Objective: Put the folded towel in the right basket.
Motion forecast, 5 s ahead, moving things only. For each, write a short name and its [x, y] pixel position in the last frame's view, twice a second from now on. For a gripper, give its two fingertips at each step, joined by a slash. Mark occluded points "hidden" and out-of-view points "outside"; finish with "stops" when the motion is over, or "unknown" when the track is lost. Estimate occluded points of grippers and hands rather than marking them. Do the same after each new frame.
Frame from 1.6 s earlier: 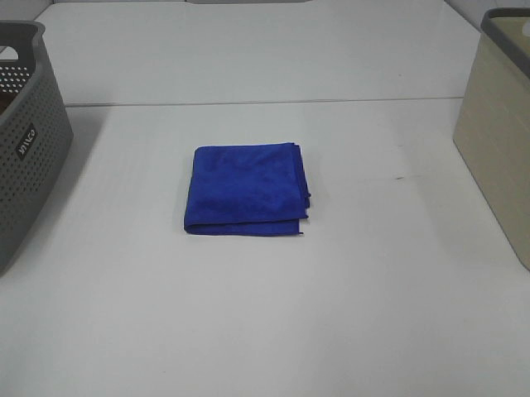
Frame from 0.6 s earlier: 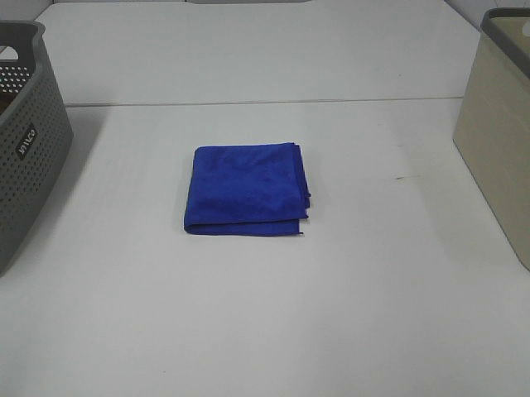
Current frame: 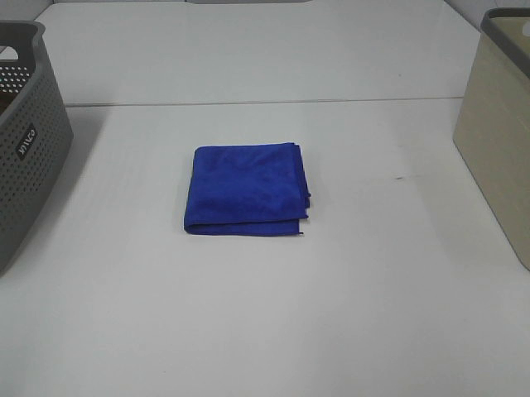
folded blue towel: [247, 189] [247, 189] [247, 189] [247, 189] [247, 189] [247, 189] [247, 189] [247, 189] [247, 189] [247, 189] [207, 194]
black robot gripper: outside outside outside outside outside outside outside [289, 129]/[349, 152] [281, 161]/[334, 181] [274, 168]/[324, 189] [236, 183]/[264, 193]

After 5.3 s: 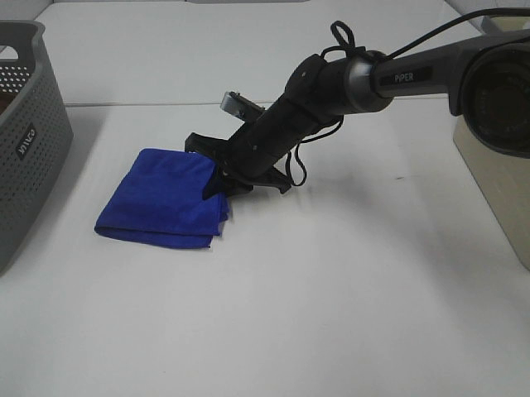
folded blue towel: [168, 198] [222, 147] [413, 64] hidden hidden hidden hidden hidden hidden hidden hidden
black robot gripper: [205, 198]/[212, 197] [216, 112]/[224, 113] outside outside outside outside outside outside outside outside outside

